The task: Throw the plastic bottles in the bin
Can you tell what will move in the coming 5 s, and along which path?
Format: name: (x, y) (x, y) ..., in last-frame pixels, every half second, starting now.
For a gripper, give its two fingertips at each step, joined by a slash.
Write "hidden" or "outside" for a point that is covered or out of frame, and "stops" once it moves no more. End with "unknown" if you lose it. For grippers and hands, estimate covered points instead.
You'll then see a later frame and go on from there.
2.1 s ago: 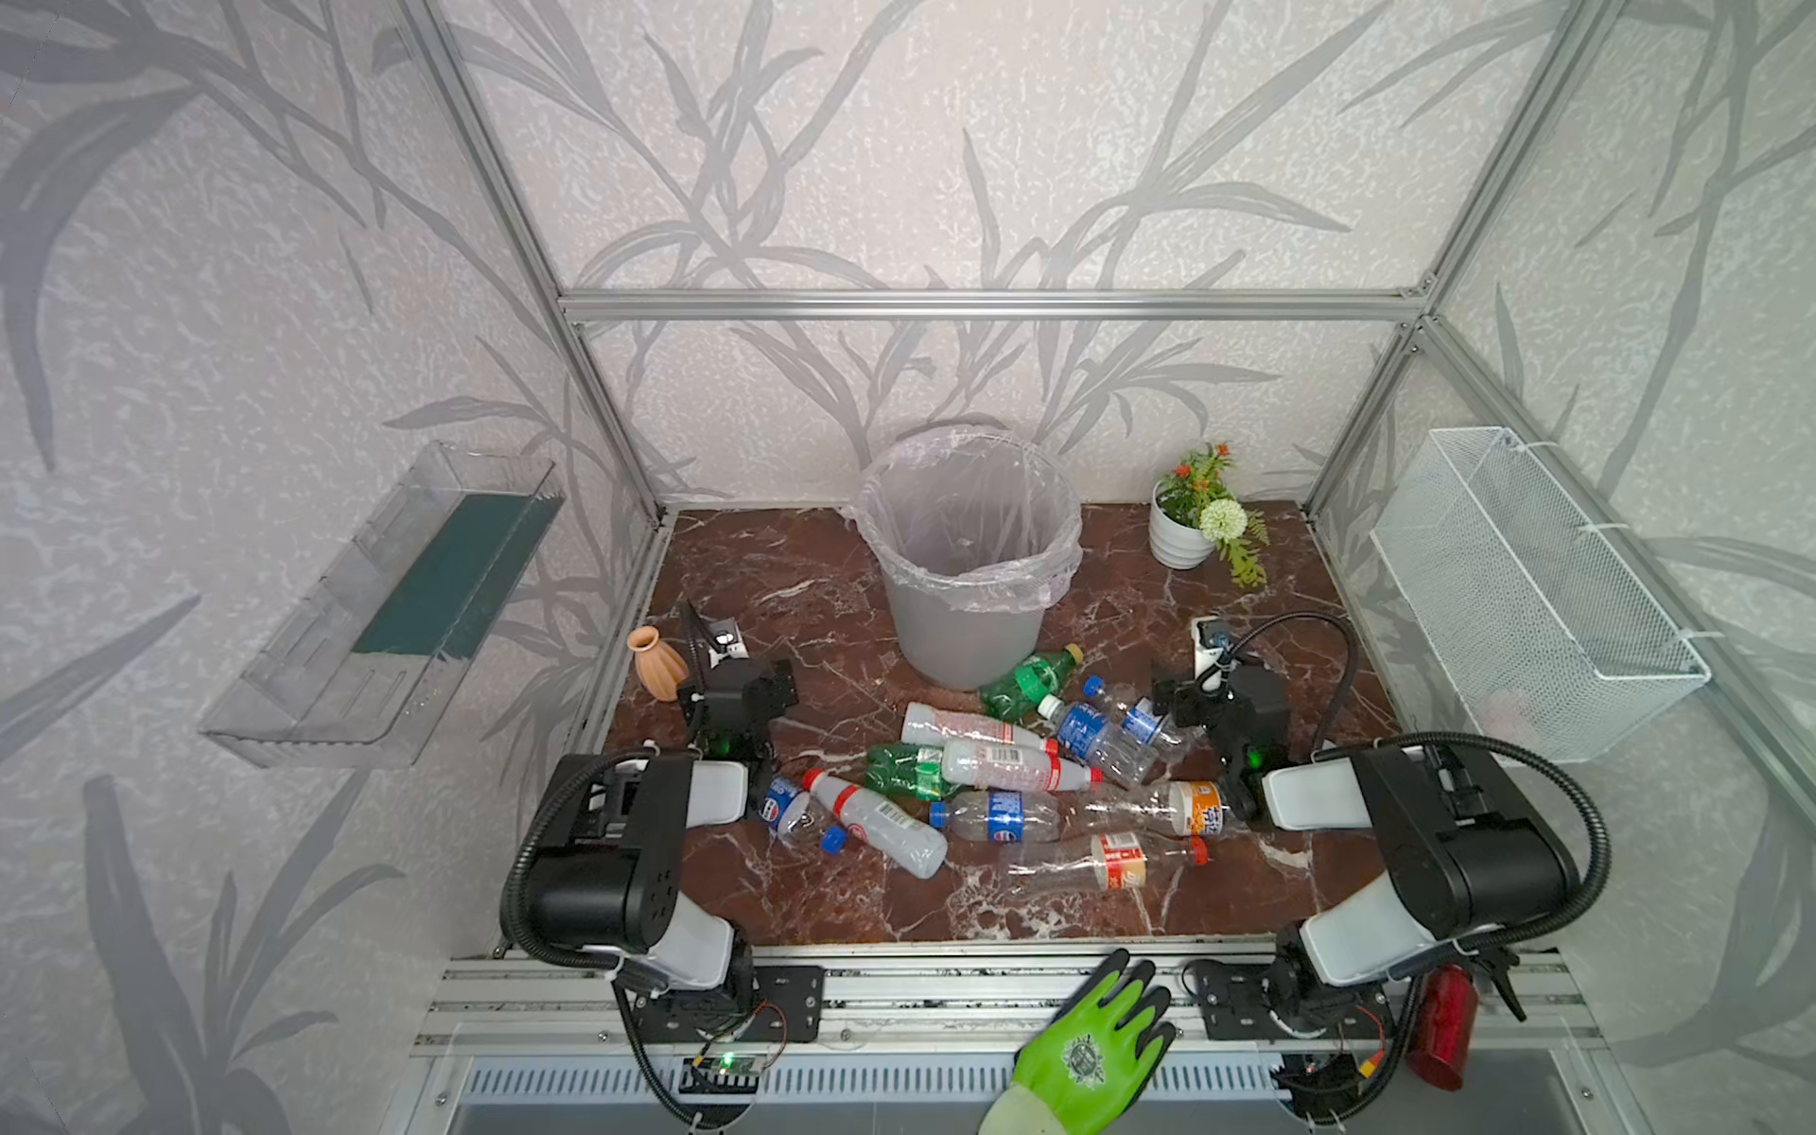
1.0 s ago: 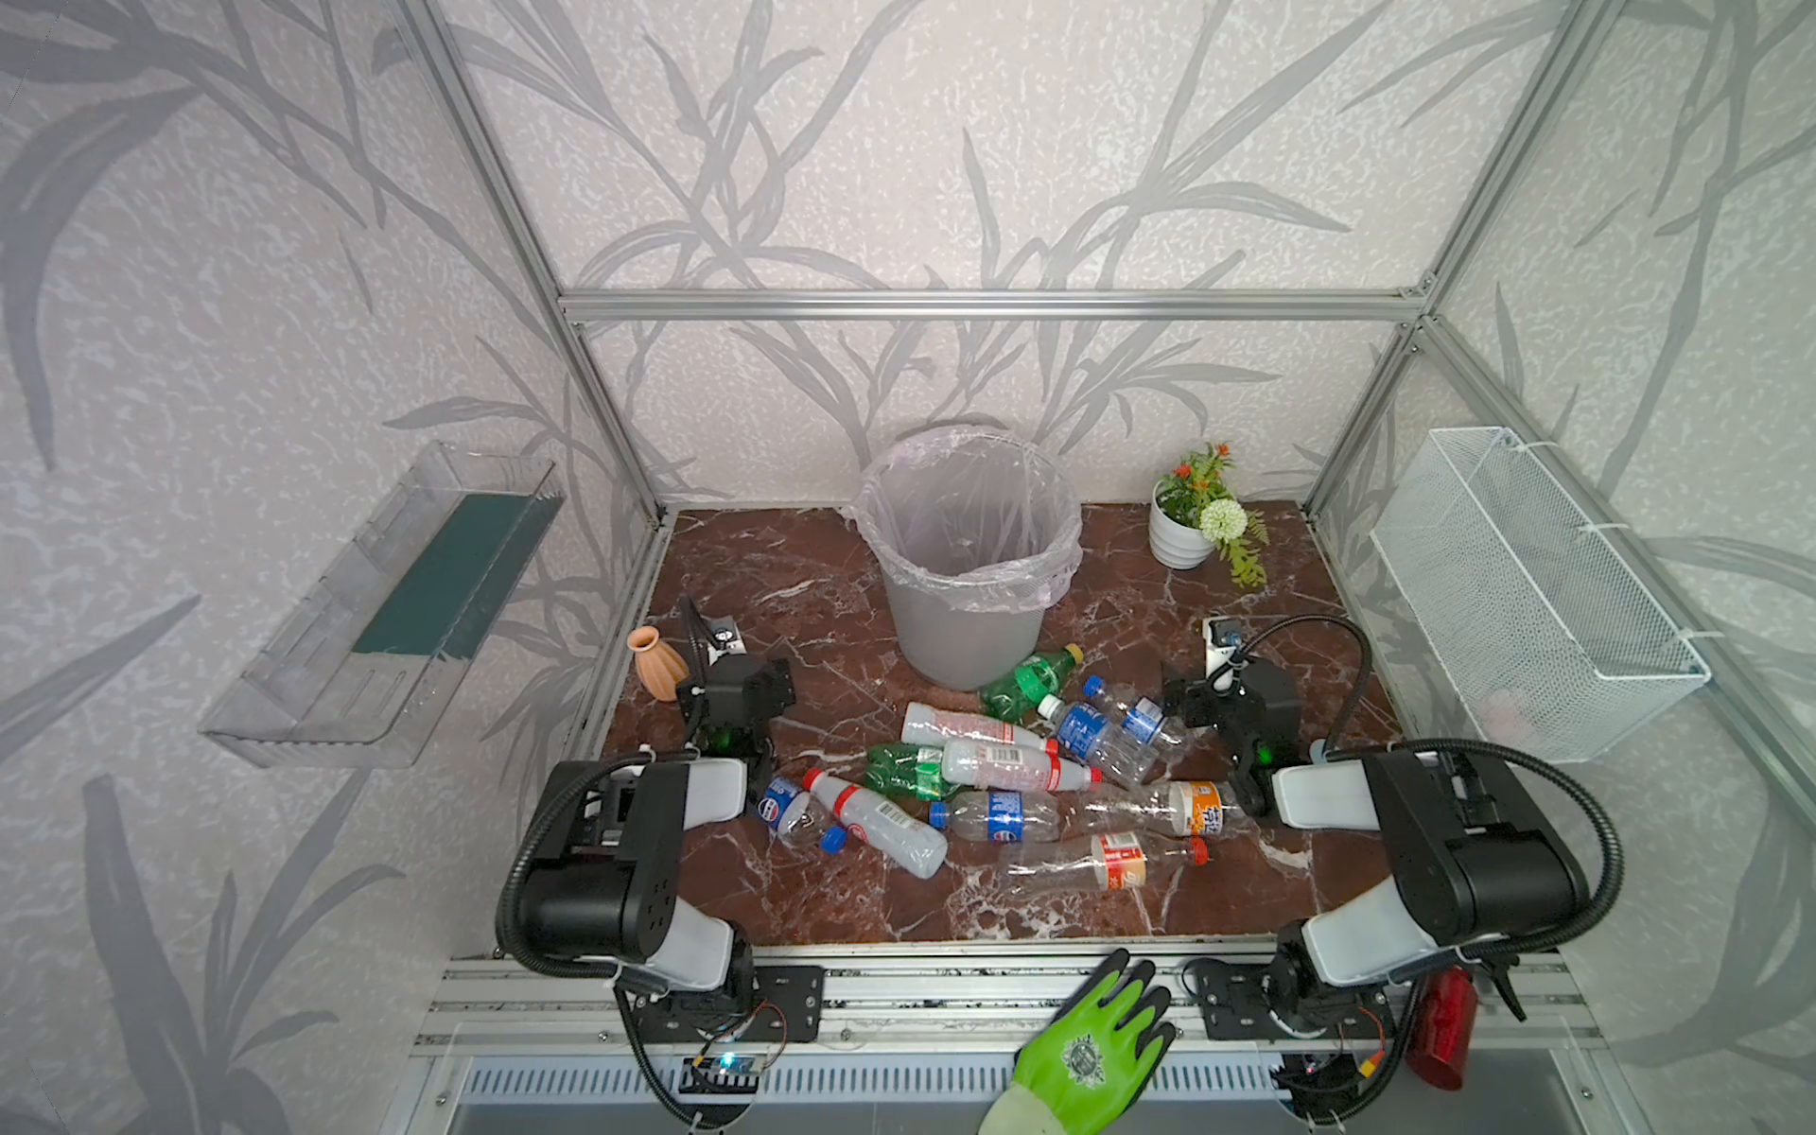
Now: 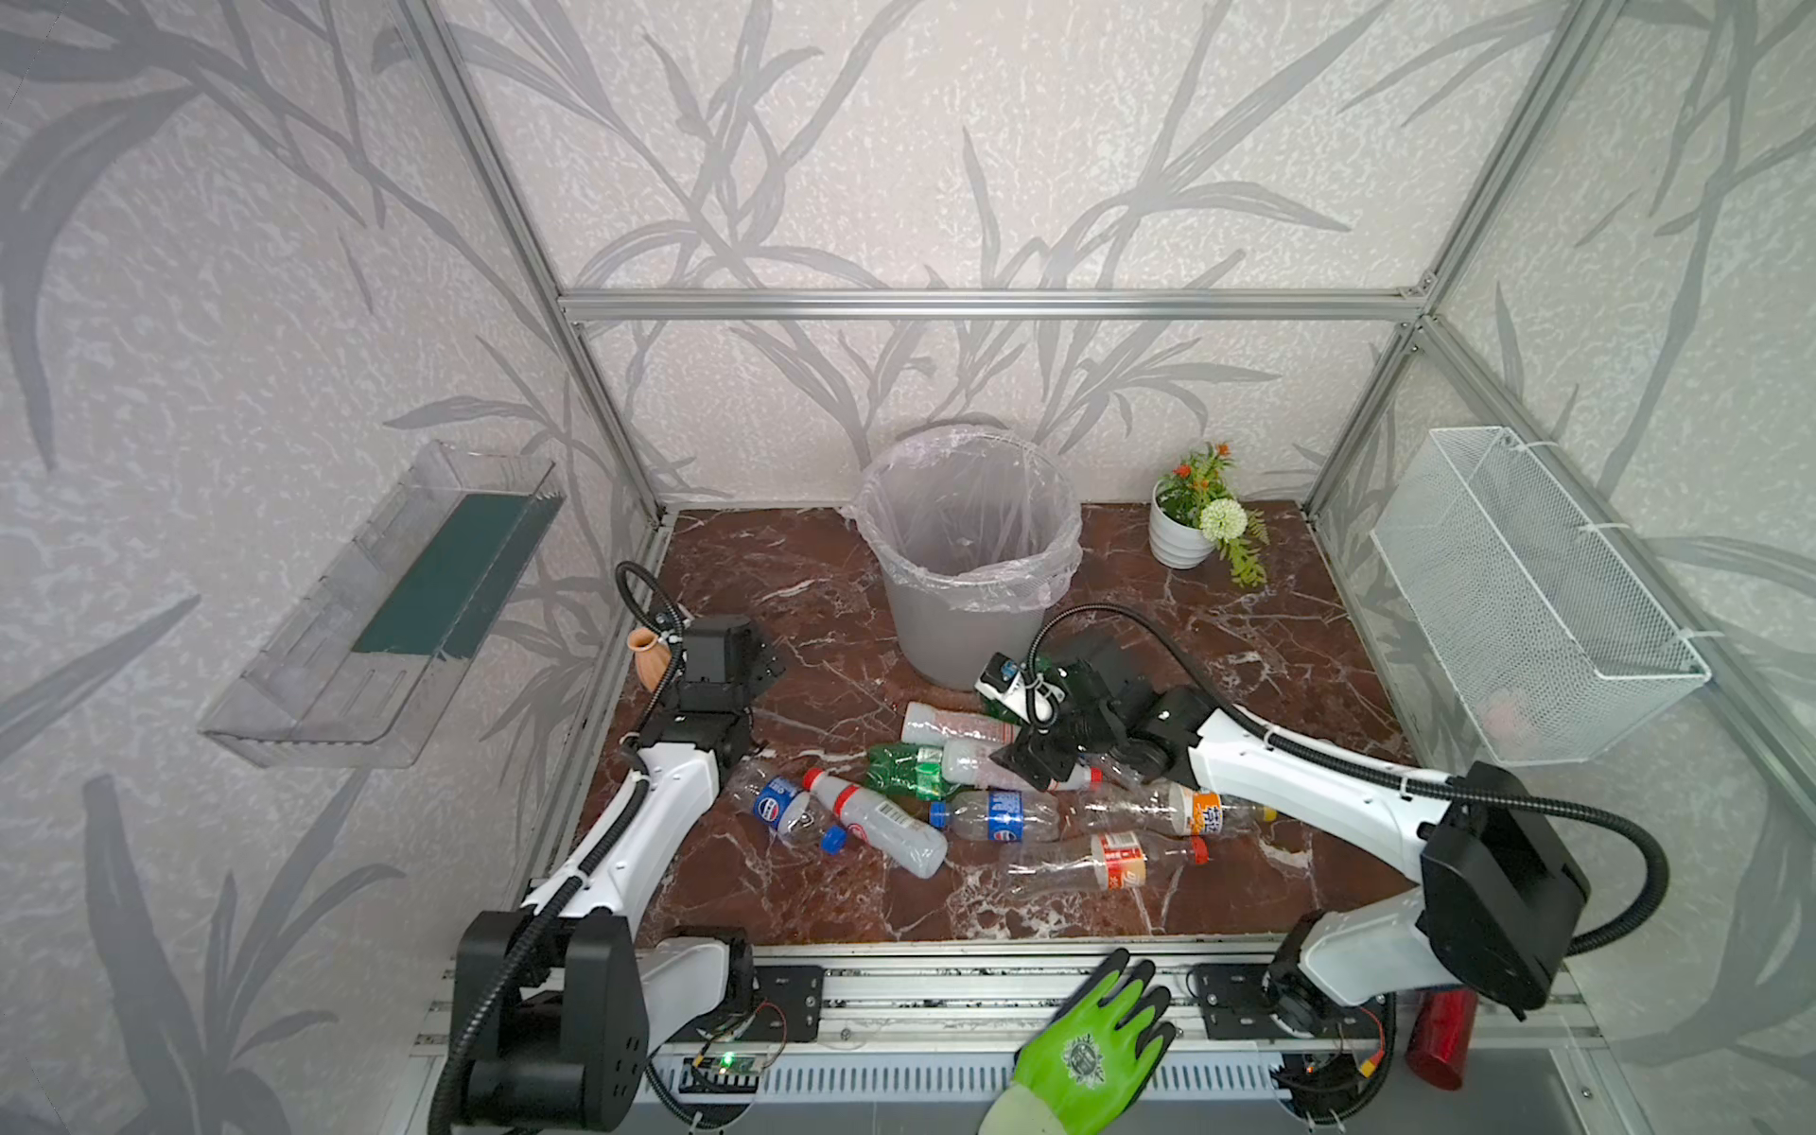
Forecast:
white bottle with red cap: (1019, 766) (1019, 766) (1021, 763) (1024, 755) (1065, 624) (1120, 458) (987, 556) hidden hidden hidden hidden
clear bottle with orange label and red cap: (1101, 863) (1101, 863) (1101, 863) (1109, 908) (1108, 903) (1101, 871) stops
left gripper: (746, 658)/(777, 672) (746, 664)/(777, 678) (743, 667)/(775, 678) (743, 667)/(775, 678) (743, 668)/(775, 679) (744, 674)/(775, 687) (750, 678)/(781, 692) (781, 654)/(810, 690) (912, 726)/(951, 714) (1038, 842)/(1085, 823) (1071, 896)/(1090, 857)
right gripper: (996, 758)/(1030, 735) (1004, 786)/(1021, 746) (1002, 783)/(1016, 743) (1007, 769)/(1021, 735) (1057, 649)/(1090, 614) (1104, 437)/(1164, 434) (1011, 427)/(1069, 422) (1122, 476)/(1165, 479) (1215, 628)/(1246, 615) (1240, 671)/(1266, 645) (1244, 679)/(1270, 653)

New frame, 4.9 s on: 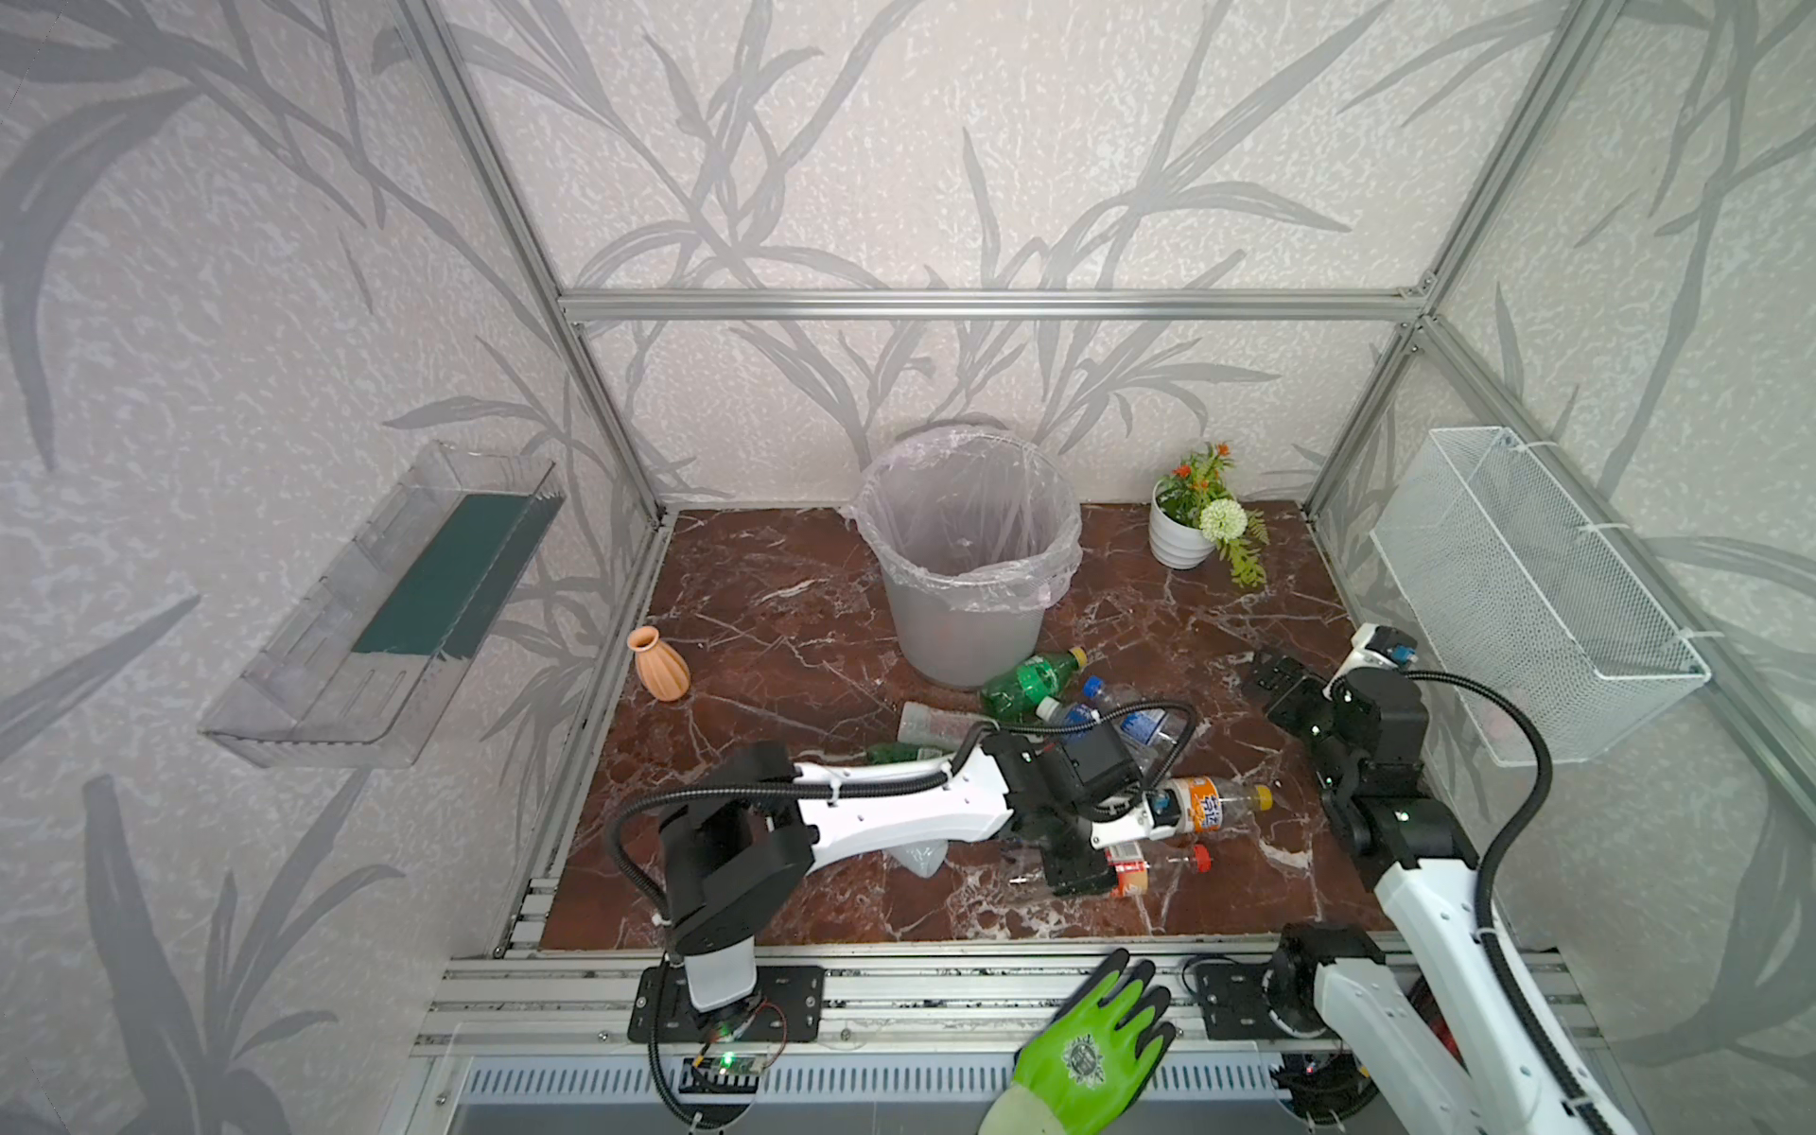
clear bottle with orange label and red cap: (1101, 871) (1107, 871) (1098, 814) (1078, 671) (962, 474) hidden hidden hidden hidden hidden hidden
left gripper: (1070, 894)/(1090, 857) (1077, 903)/(1088, 857) (1067, 843)/(1083, 815) (1038, 688)/(1075, 709) (923, 521)/(988, 532) (943, 531)/(990, 524) (896, 542)/(938, 533) (791, 616)/(830, 618) (751, 735)/(788, 728) (761, 826)/(799, 795) (753, 811)/(784, 777)
right gripper: (1243, 678)/(1268, 653) (1248, 682)/(1274, 658) (1248, 683)/(1274, 660) (1248, 681)/(1274, 659) (1243, 675)/(1271, 652) (1243, 673)/(1269, 650) (1237, 668)/(1262, 646) (1197, 656)/(1224, 634) (1177, 653)/(1206, 630) stops

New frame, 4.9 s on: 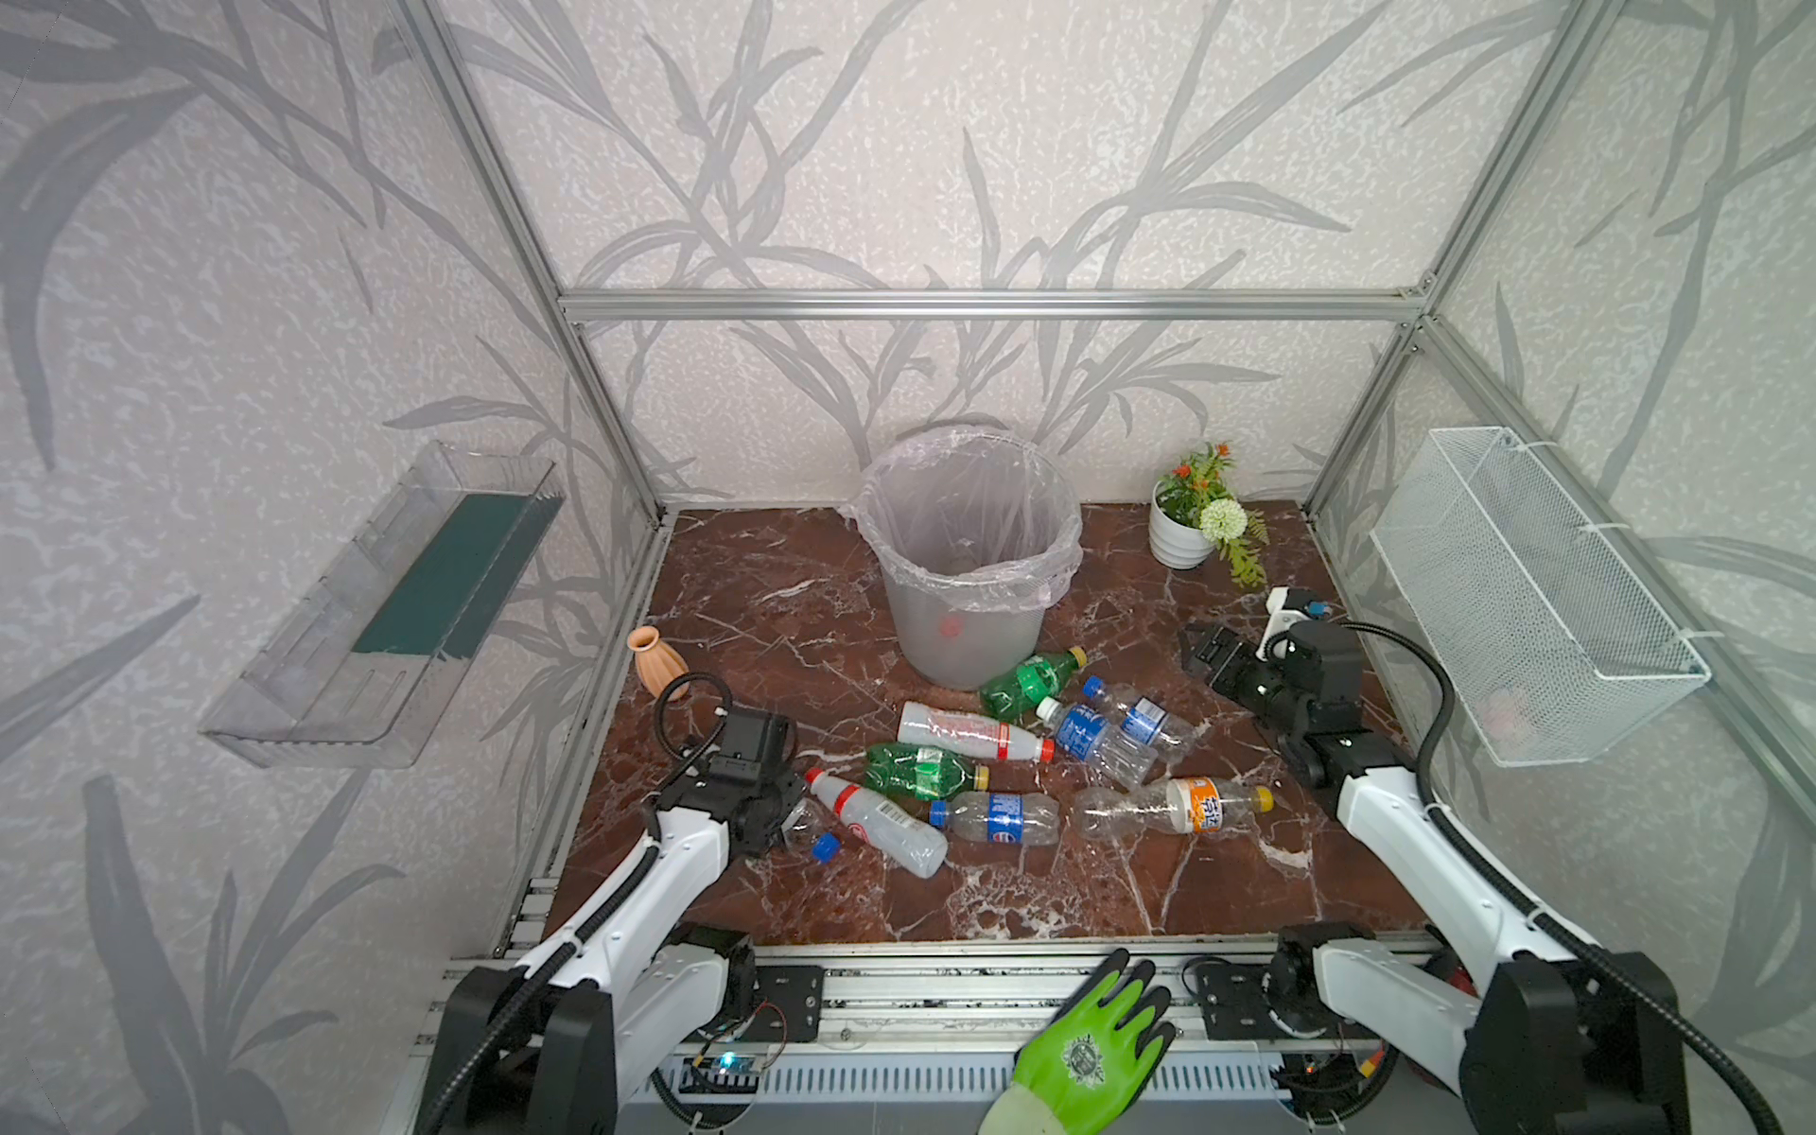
small Pepsi bottle with blue cap: (783, 812) (706, 666) (875, 445) hidden hidden hidden hidden hidden hidden hidden hidden
clear bottle with blue label and blue cap: (996, 817) (996, 817) (996, 817) (996, 817) (996, 817) (996, 817) (996, 817) (996, 817) (996, 827) (1004, 810) (959, 599)
left gripper: (763, 831)/(794, 797) (686, 681)/(717, 645) (855, 438)/(893, 425) (868, 425)/(907, 421) (878, 550)/(920, 541) (918, 667)/(958, 657) (970, 774)/(1005, 750) (994, 826)/(1018, 788) (1010, 857)/(1022, 811) (1018, 833)/(1029, 793) (947, 593)/(1001, 611)

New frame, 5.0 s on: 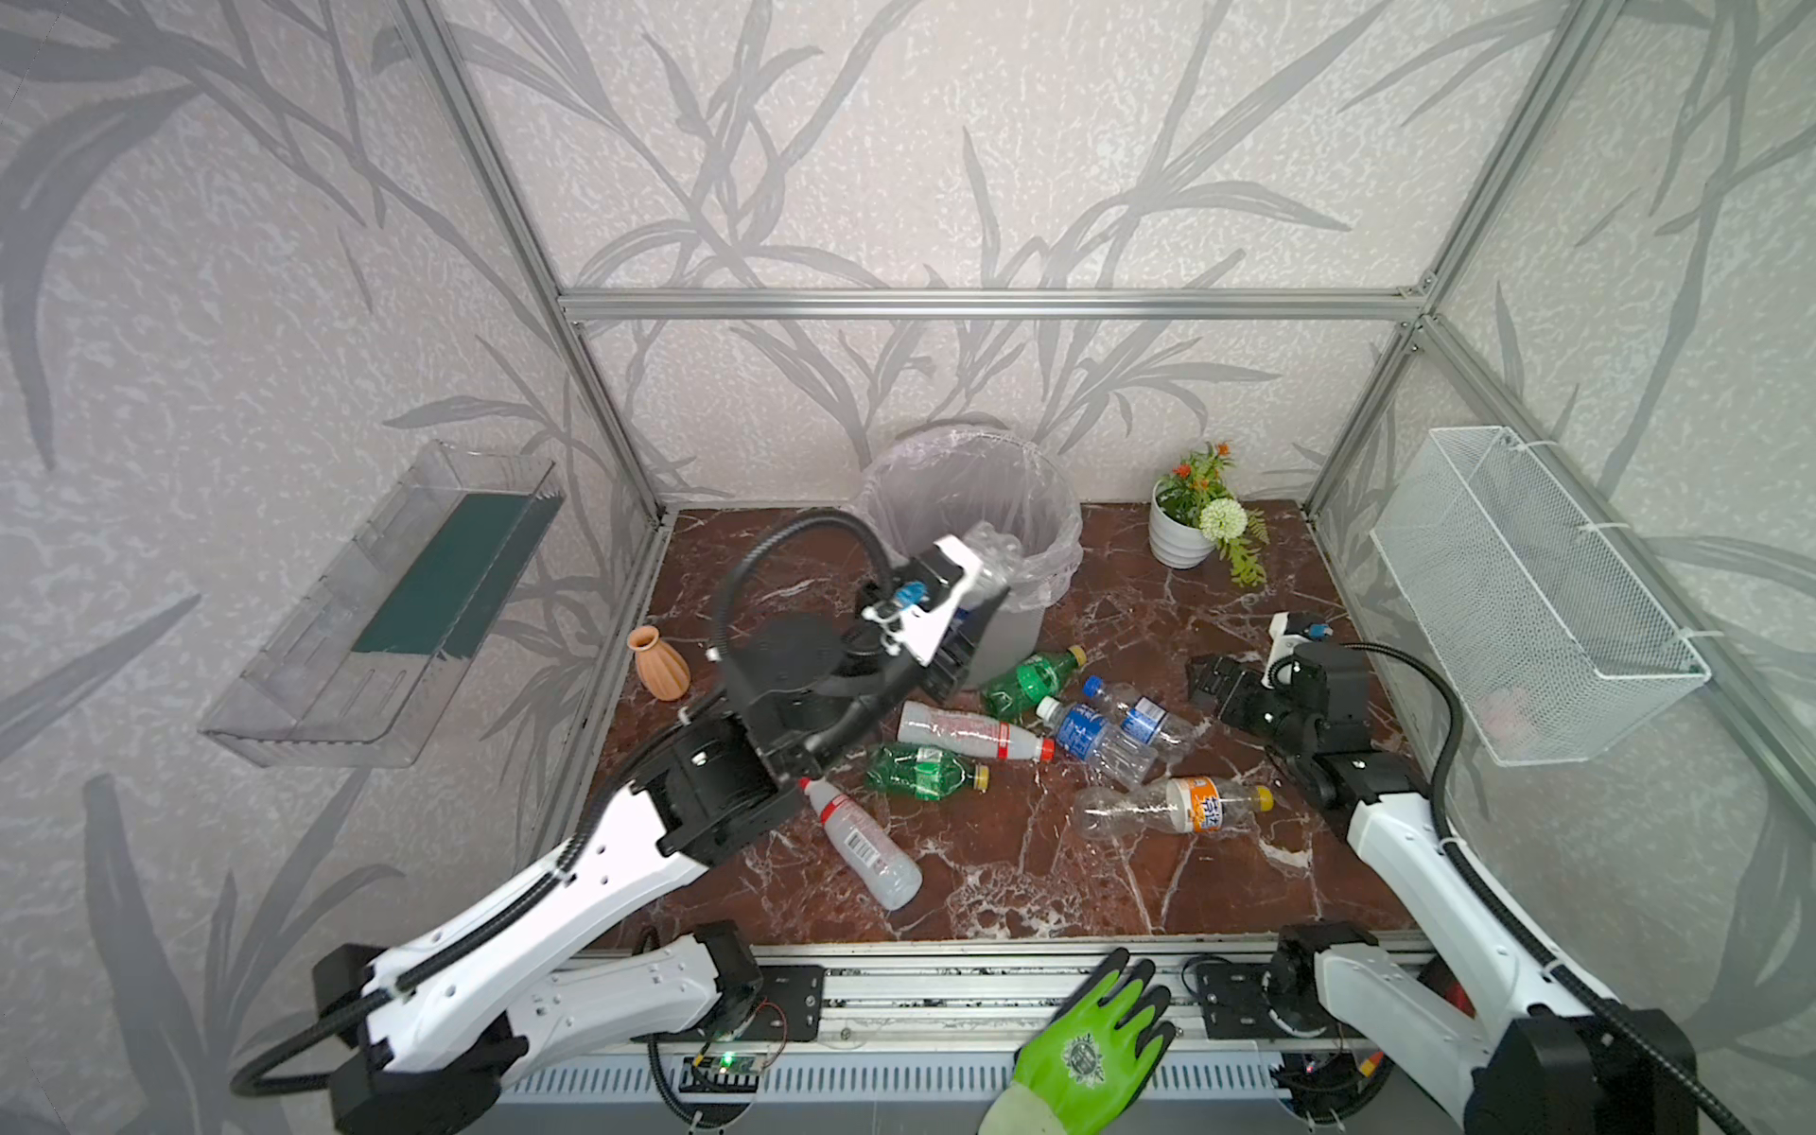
white bottle with red cap: (860, 843) (860, 843) (860, 843) (860, 843) (860, 843) (867, 841) (859, 792) (829, 683) (793, 473) (1002, 488) (982, 531)
left gripper: (942, 576)/(999, 599) (912, 547)/(969, 541) (882, 518)/(938, 483) (813, 667)/(852, 683) (822, 795)/(859, 767) (832, 829)/(871, 798) (827, 797)/(866, 768) (801, 692)/(839, 664) (759, 484)/(801, 438) (927, 461)/(965, 452) (879, 512)/(920, 504)
right gripper: (1189, 675)/(1217, 658) (1193, 677)/(1221, 660) (1197, 678)/(1226, 661) (1192, 676)/(1221, 661) (1189, 675)/(1220, 661) (1193, 677)/(1222, 661) (1195, 678)/(1223, 661) (1195, 678)/(1223, 661) (1199, 676)/(1227, 659) (1210, 682)/(1239, 664) (1223, 708)/(1253, 687)

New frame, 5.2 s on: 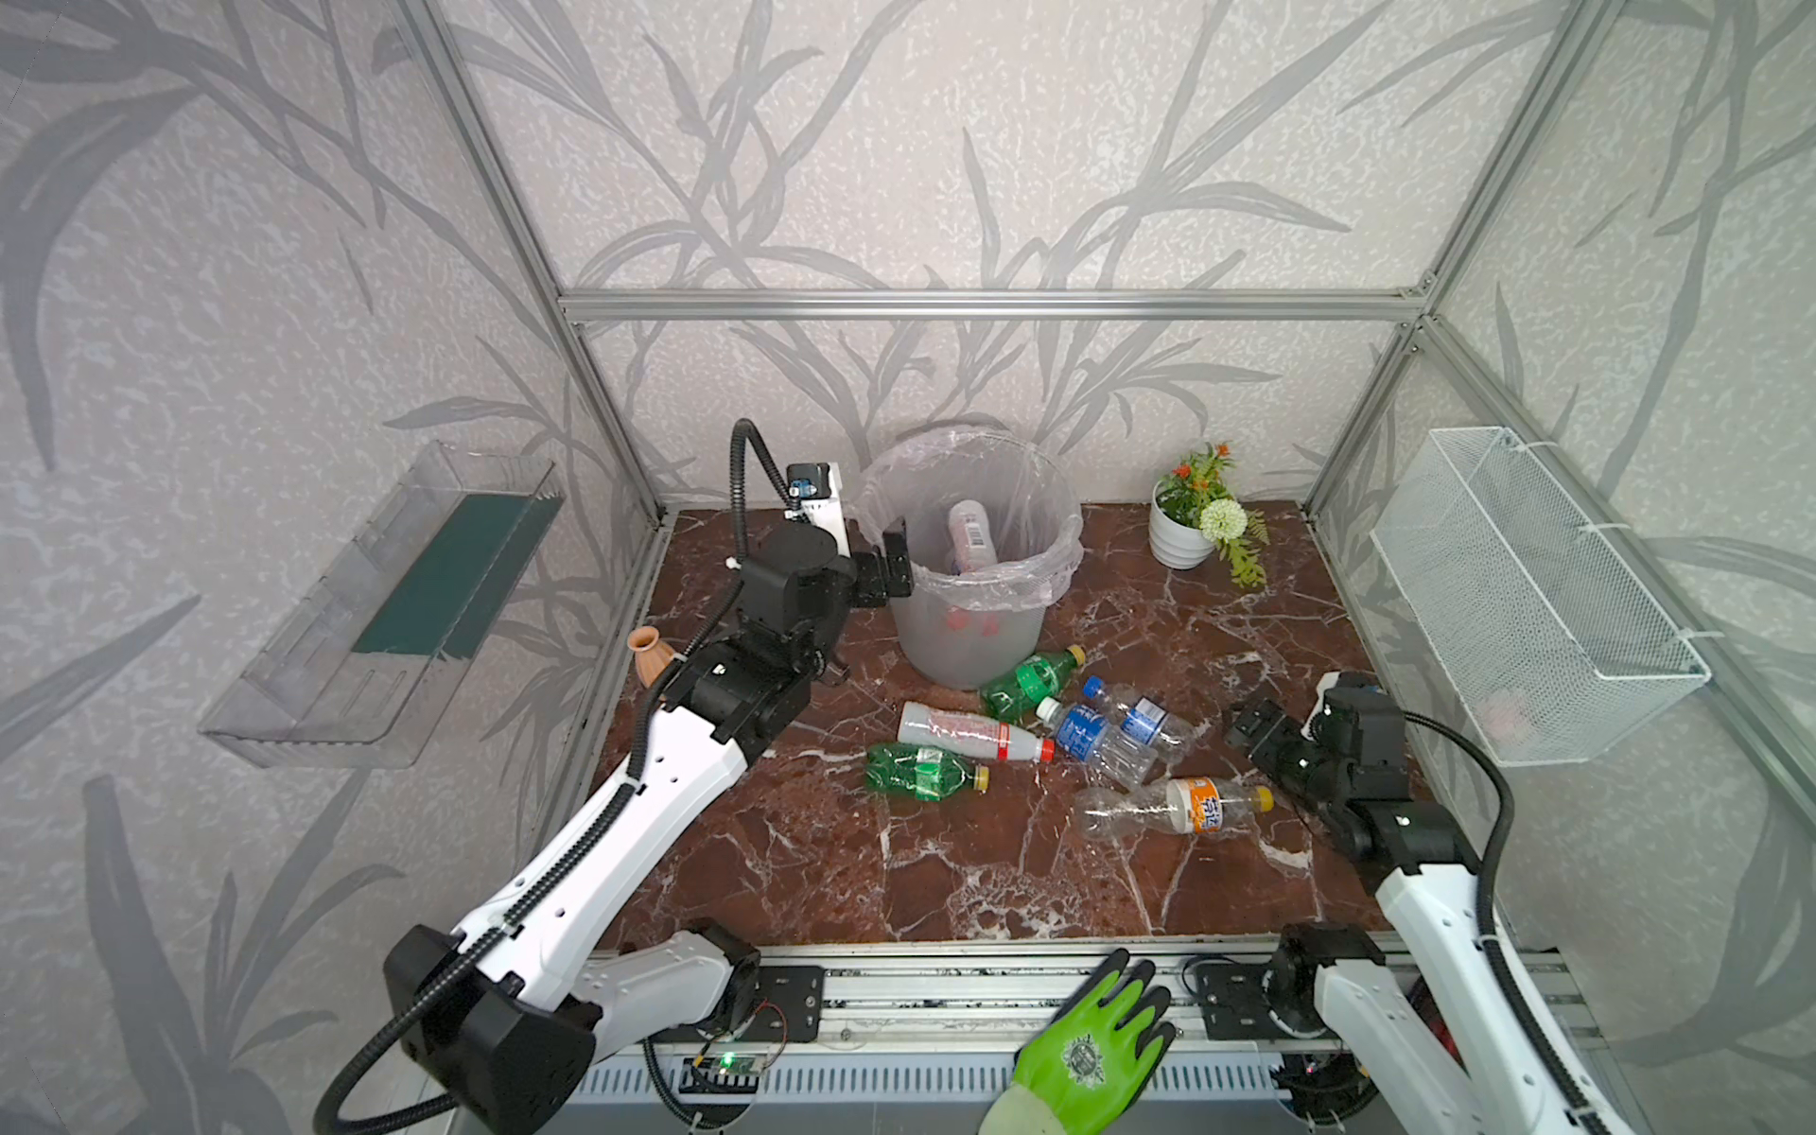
clear bottle with orange label and yellow cap: (1175, 809) (1177, 810) (1180, 811) (1188, 814) (1219, 737) (1203, 545) (1047, 458) (942, 528) stops
left gripper: (857, 536)/(899, 528) (849, 561)/(888, 550) (841, 585)/(876, 572) (833, 591)/(867, 578) (808, 600)/(841, 594) (792, 626)/(823, 633) (801, 650)/(834, 664) stops
right gripper: (1229, 721)/(1260, 698) (1218, 770)/(1225, 734) (1208, 819)/(1190, 770) (1213, 825)/(1187, 784) (1235, 733)/(1237, 719) (1206, 522)/(1250, 544) (1092, 403)/(1139, 421) (1079, 488)/(1125, 489) (1143, 636)/(1177, 624) (1112, 715)/(1135, 690) (1070, 755)/(1095, 718)

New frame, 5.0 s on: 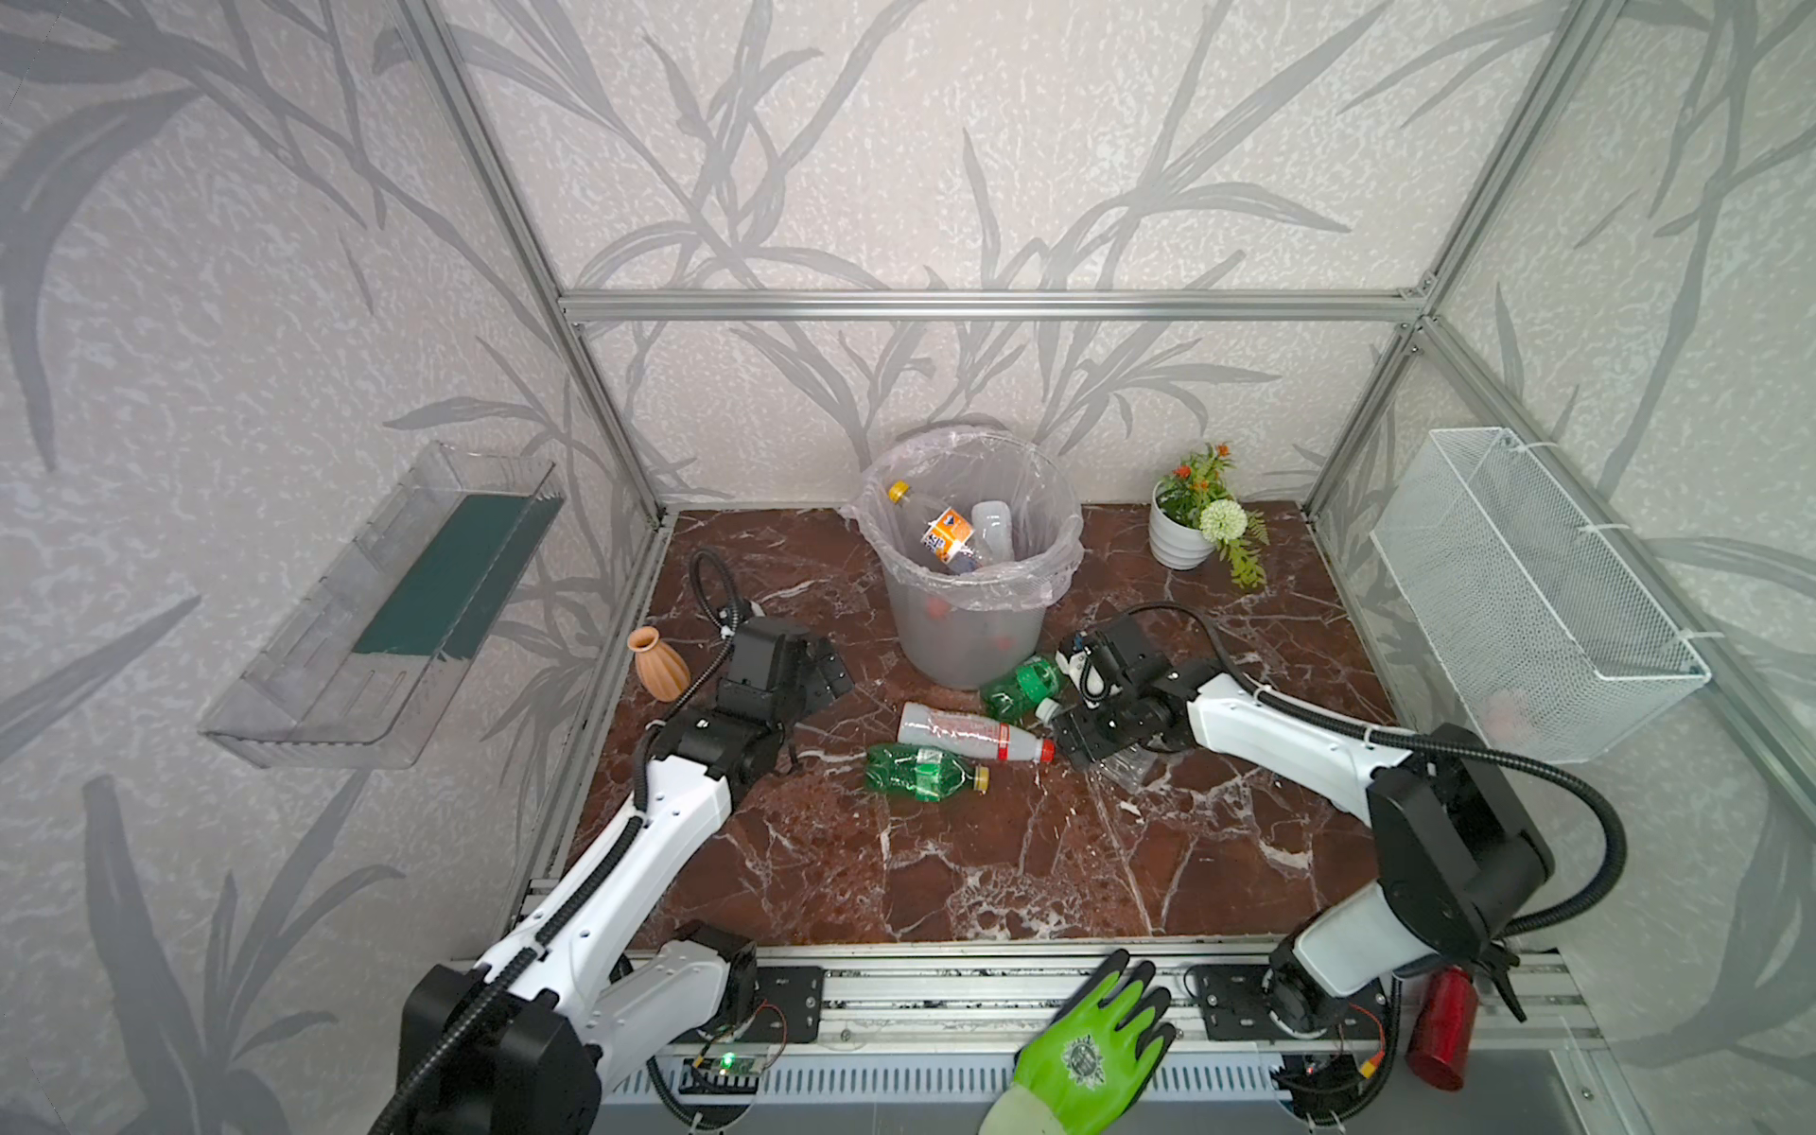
clear bottle with blue label and white cap: (1095, 741) (1090, 751) (1098, 733) (1150, 631) (1118, 510) (998, 512) (1010, 522) stops
left gripper: (814, 653)/(846, 670) (814, 653)/(848, 673) (814, 653)/(848, 676) (812, 656)/(846, 678) (810, 661)/(844, 680) (808, 665)/(840, 684) (823, 680)/(854, 690) (866, 712)/(897, 707) (888, 712)/(919, 707) (888, 712)/(919, 707) (843, 712)/(874, 709)
right gripper: (1070, 755)/(1095, 718) (1064, 756)/(1095, 726) (1073, 737)/(1108, 711) (1126, 636)/(1180, 629) (1107, 491)/(1168, 501) (1040, 472)/(1095, 472) (1118, 537)/(1162, 543) (1166, 667)/(1200, 667) (1146, 707)/(1177, 695) (1053, 732)/(1084, 712) (965, 743)/(985, 715)

